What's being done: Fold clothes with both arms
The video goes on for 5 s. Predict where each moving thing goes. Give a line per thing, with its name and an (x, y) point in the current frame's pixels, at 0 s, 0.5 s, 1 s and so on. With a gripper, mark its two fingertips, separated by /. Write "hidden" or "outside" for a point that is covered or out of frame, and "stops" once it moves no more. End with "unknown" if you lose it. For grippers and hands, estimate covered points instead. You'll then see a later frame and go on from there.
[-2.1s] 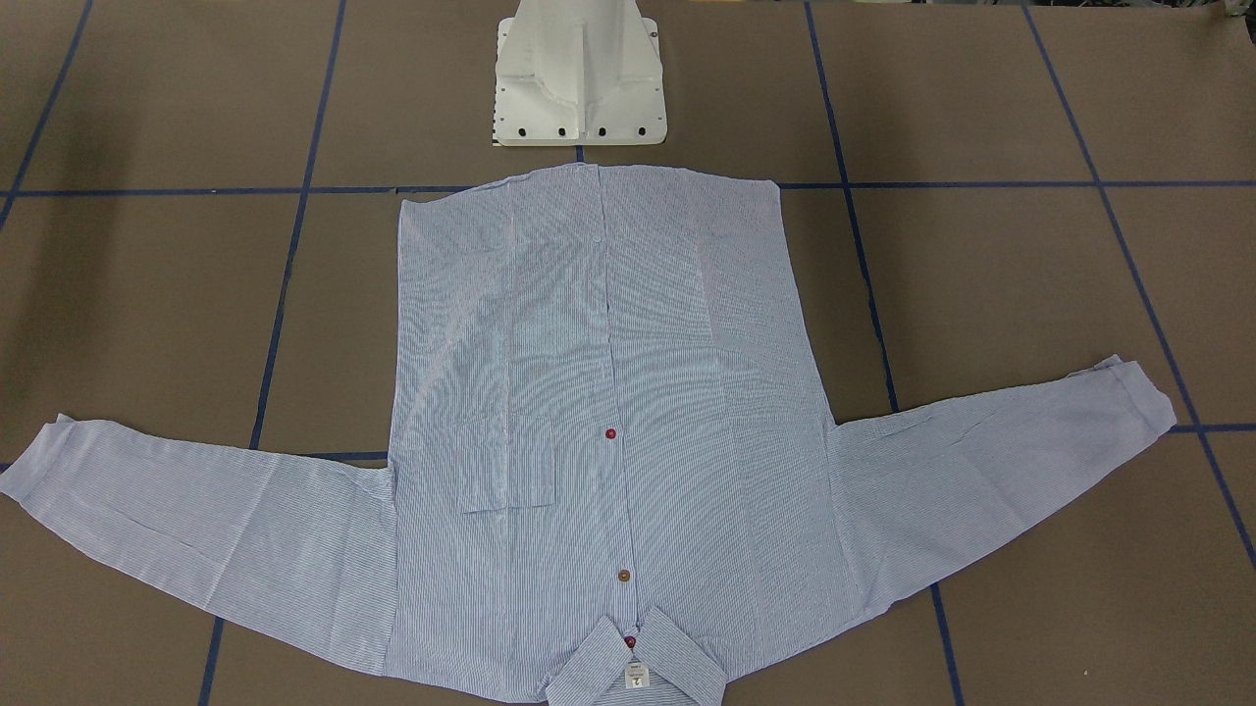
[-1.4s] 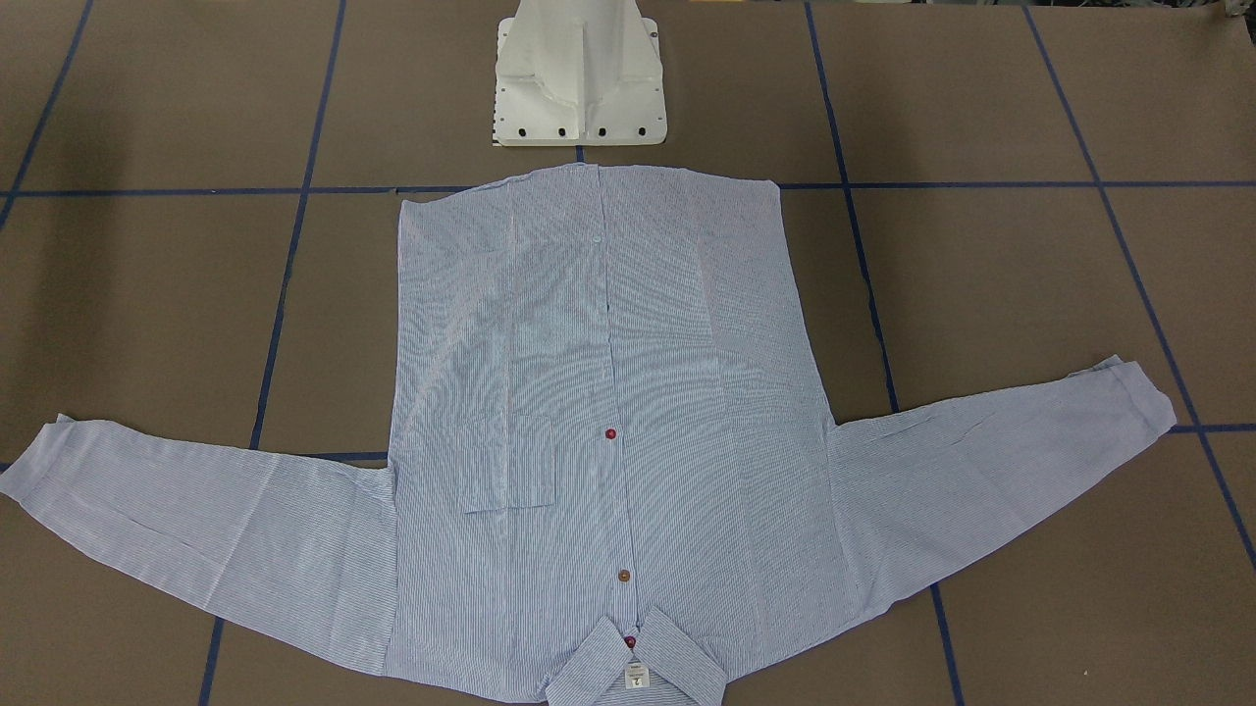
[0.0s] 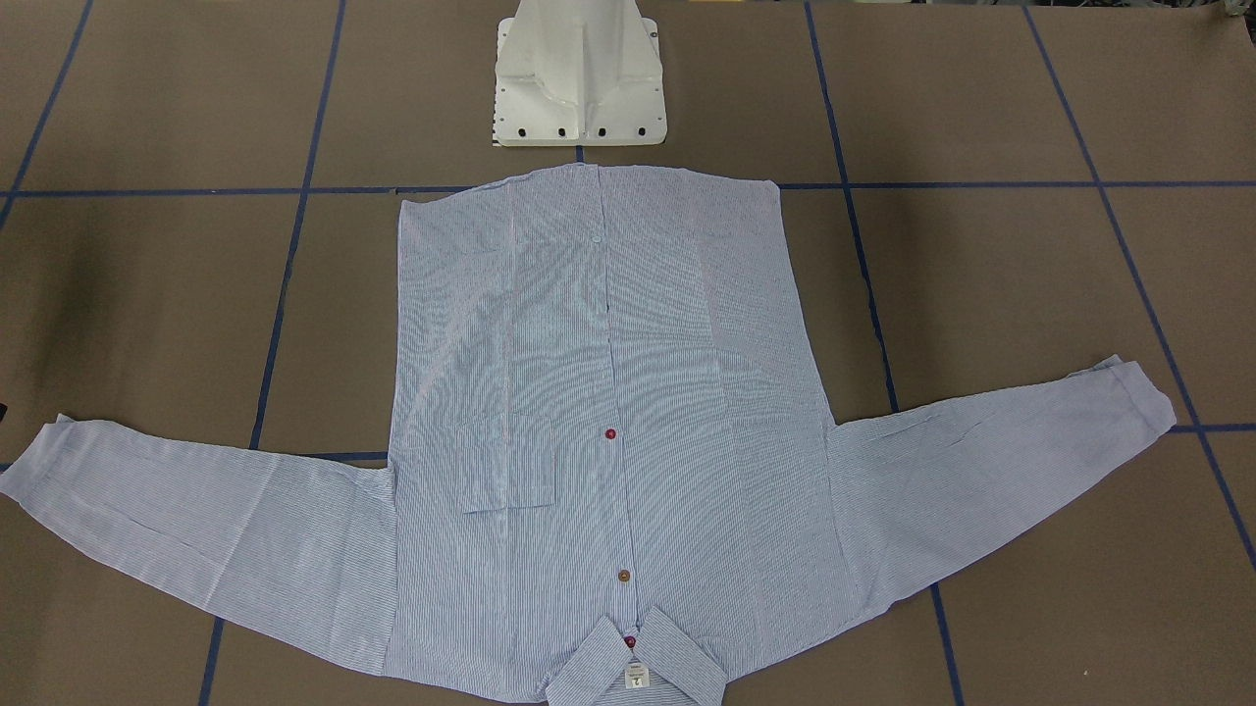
blue striped shirt: (597, 455) (597, 455) (597, 455) (597, 455) (597, 454) (597, 453) (615, 451) (635, 449) (655, 448) (665, 444) (669, 443)
robot's right gripper: (0, 419)/outside (60, 446)/outside (76, 446)/(24, 450) (77, 437)/(34, 440) (81, 435)/(46, 437) (71, 437)/(67, 437) (108, 453)/(104, 453) (289, 483)/(284, 484) (509, 472)/(504, 473) (633, 440)/(628, 441) (671, 406)/(667, 407)

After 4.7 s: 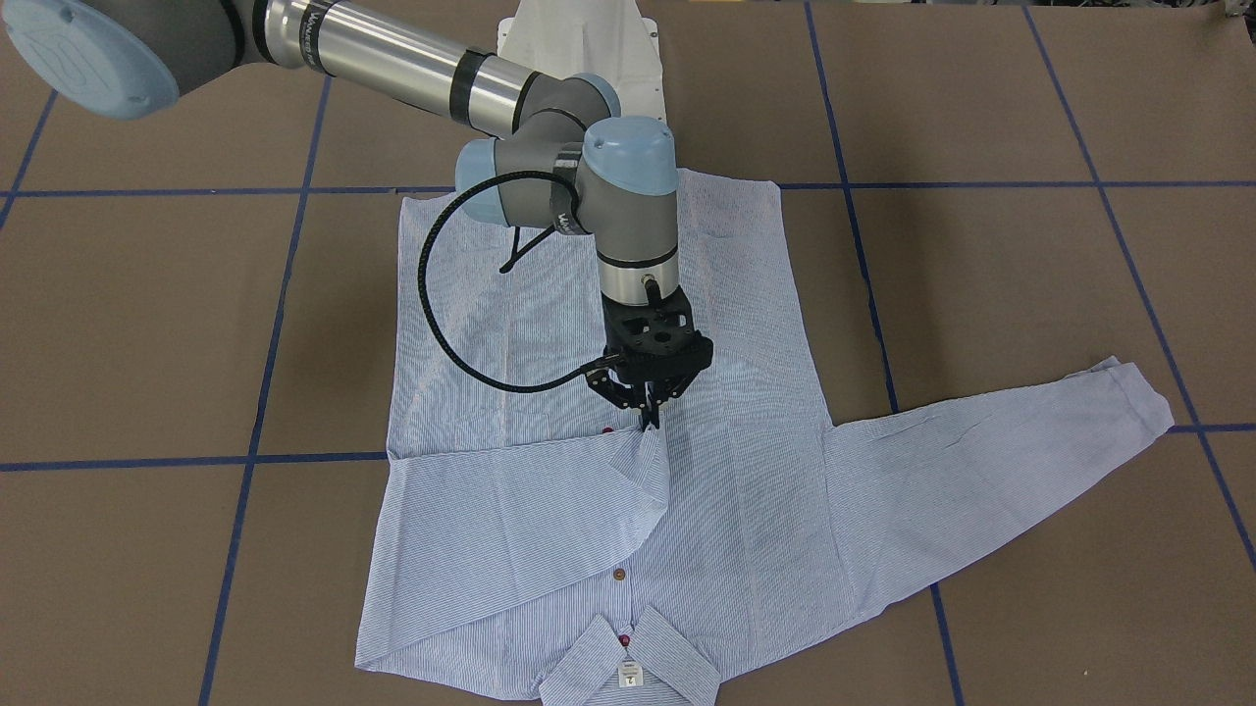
robot's right gripper: (651, 428)/(647, 429) (676, 400)/(672, 401) (702, 395)/(670, 403) (733, 390)/(668, 406) (710, 426)/(639, 447) (694, 428)/(631, 444) (691, 422)/(640, 435) (733, 403)/(683, 416) (787, 375)/(736, 389) (755, 390)/(677, 402) (505, 434)/(410, 458)

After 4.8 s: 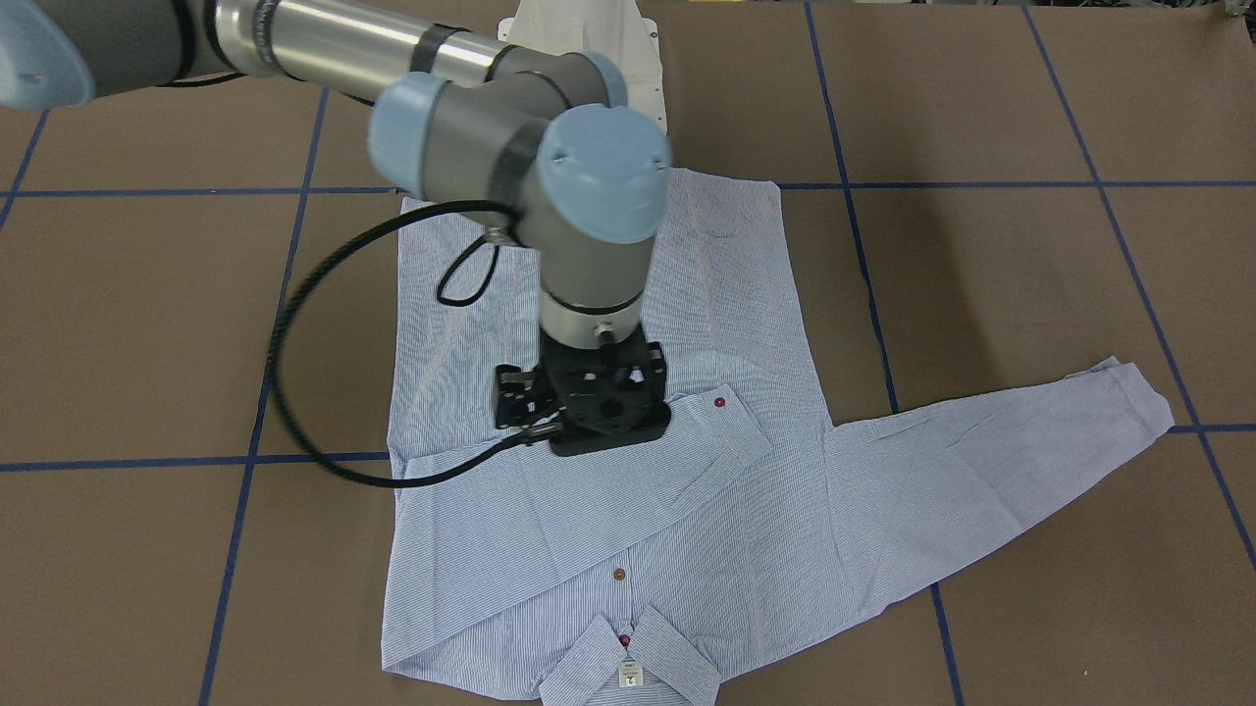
blue striped shirt: (671, 441) (671, 441) (671, 441) (671, 441) (671, 441) (671, 441) (671, 441) (663, 440) (646, 438) (630, 436) (620, 435)
robot's left gripper: outside outside/(1231, 312) (1222, 343)/(1162, 330) (1179, 358)/(1122, 347) (1150, 372)/(1093, 363) (1143, 381)/(1090, 374) (1116, 383)/(1101, 381) (1077, 365)/(1074, 364) (1026, 390)/(1023, 389) (811, 407)/(808, 407) (614, 351)/(611, 351)
robot's right gripper: (622, 421)/(534, 437) (326, 422)/(224, 457) (253, 404)/(150, 440) (252, 403)/(149, 439) (252, 404)/(150, 439) (253, 404)/(151, 439) stops

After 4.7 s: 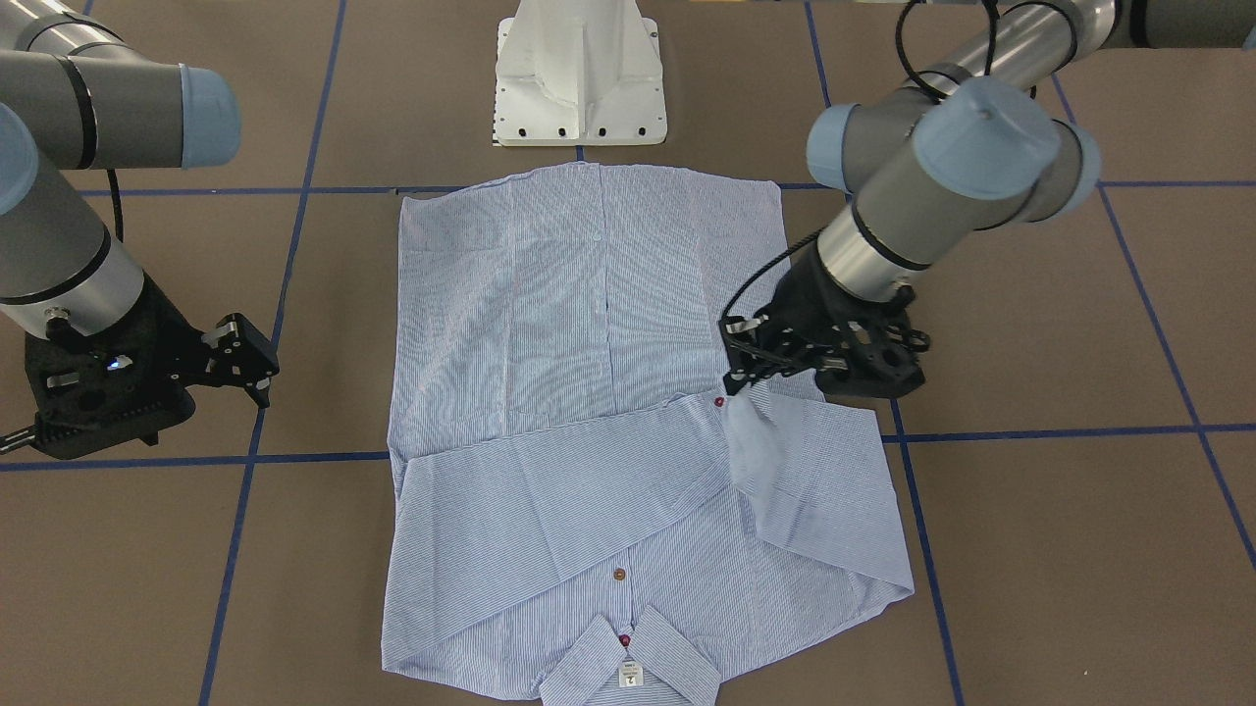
robot's left gripper: (729, 390)/(725, 389) (578, 334)/(575, 333) (553, 317)/(525, 313) (520, 303)/(465, 295) (601, 281)/(533, 268) (708, 245)/(644, 230) (789, 225)/(730, 212) (791, 209)/(745, 202) (786, 203)/(751, 198) stops
robot's right gripper: (262, 402)/(161, 437) (260, 403)/(159, 436) (259, 404)/(158, 437) (262, 403)/(161, 436) (326, 350)/(235, 369) (403, 230)/(329, 236) (420, 193)/(351, 195) stops

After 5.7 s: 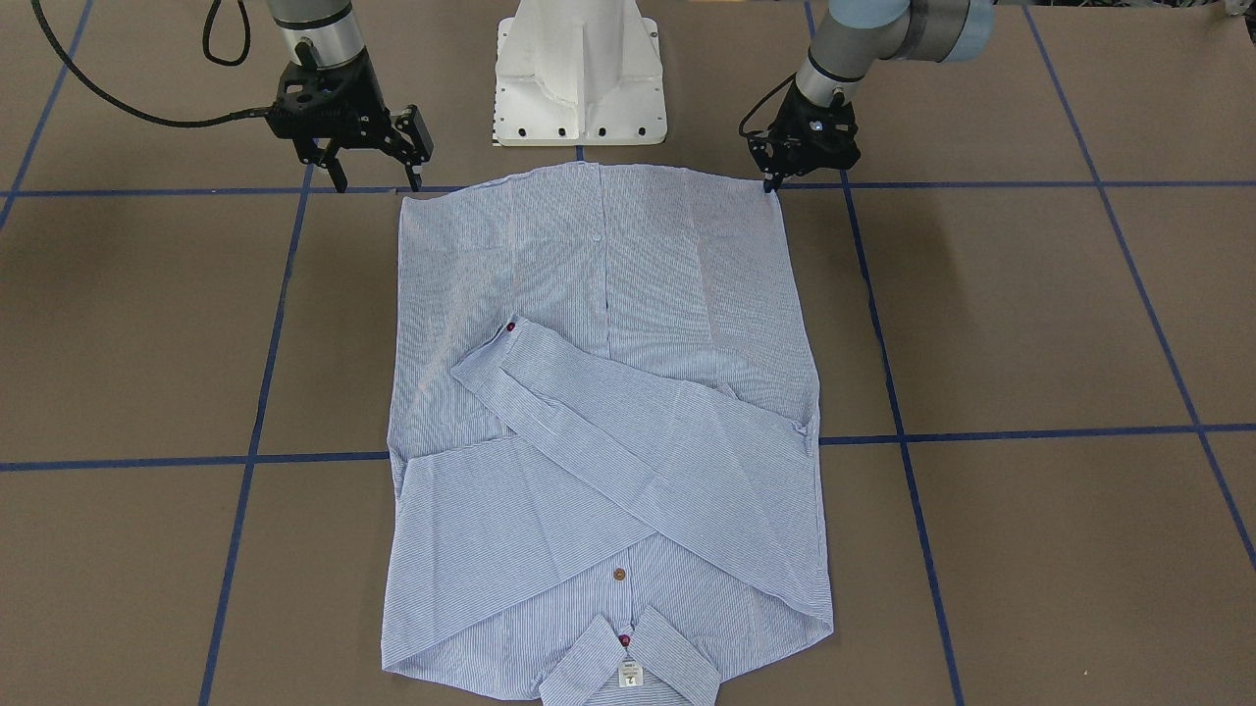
blue striped shirt: (605, 431) (605, 431) (605, 431) (605, 431) (605, 431) (605, 431) (605, 431) (605, 431) (598, 388) (591, 342) (584, 295)
robot's left gripper: (768, 191)/(768, 191) (766, 189)/(765, 189) (762, 186)/(761, 186) (761, 186)/(760, 186) (763, 186)/(763, 186) (765, 187)/(764, 187) (764, 186)/(763, 186) (763, 184)/(763, 184) (759, 177)/(759, 177) (732, 100)/(732, 100) (725, 20)/(724, 20)
robot's right gripper: (415, 191)/(347, 192) (386, 189)/(320, 193) (393, 194)/(337, 194) (409, 203)/(372, 204) (418, 204)/(404, 204) (415, 207)/(405, 206) (410, 209)/(398, 209) (414, 209)/(404, 208) (410, 207)/(410, 207) (396, 163)/(396, 163) (371, 62)/(370, 62)

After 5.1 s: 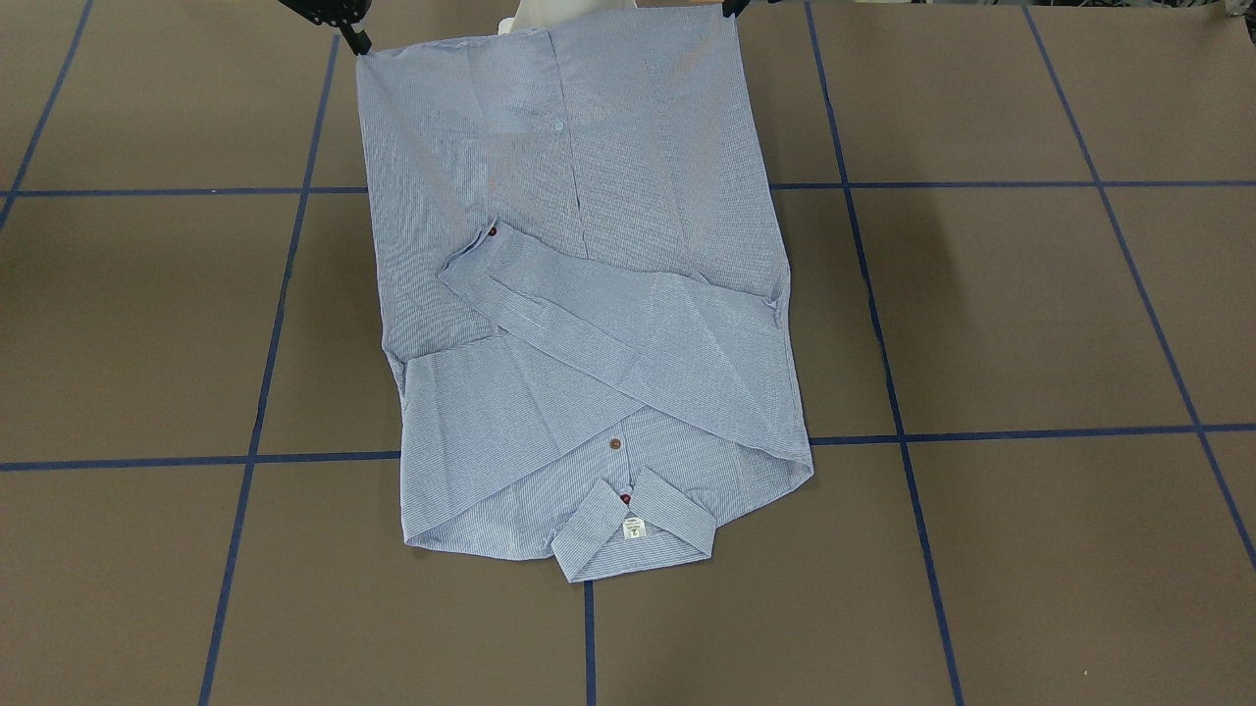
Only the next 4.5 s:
blue striped shirt: (583, 286) (588, 323) (593, 361) (598, 398) (600, 407) stops
robot's left gripper: (726, 19)/(726, 18) (744, 107)/(744, 107) (772, 218)/(771, 218) (807, 346)/(806, 346) (824, 380)/(823, 380) (824, 370)/(824, 370) (825, 366)/(824, 366) (824, 389)/(824, 389) (823, 407)/(815, 407) (844, 348)/(784, 337)
robot's right gripper: (366, 55)/(365, 55) (360, 134)/(359, 134) (372, 233)/(371, 233) (365, 375)/(364, 375) (384, 450)/(384, 450) (404, 403)/(403, 403) (396, 396)/(396, 397) (382, 472)/(381, 472) (387, 476)/(377, 476) (368, 468)/(304, 472)

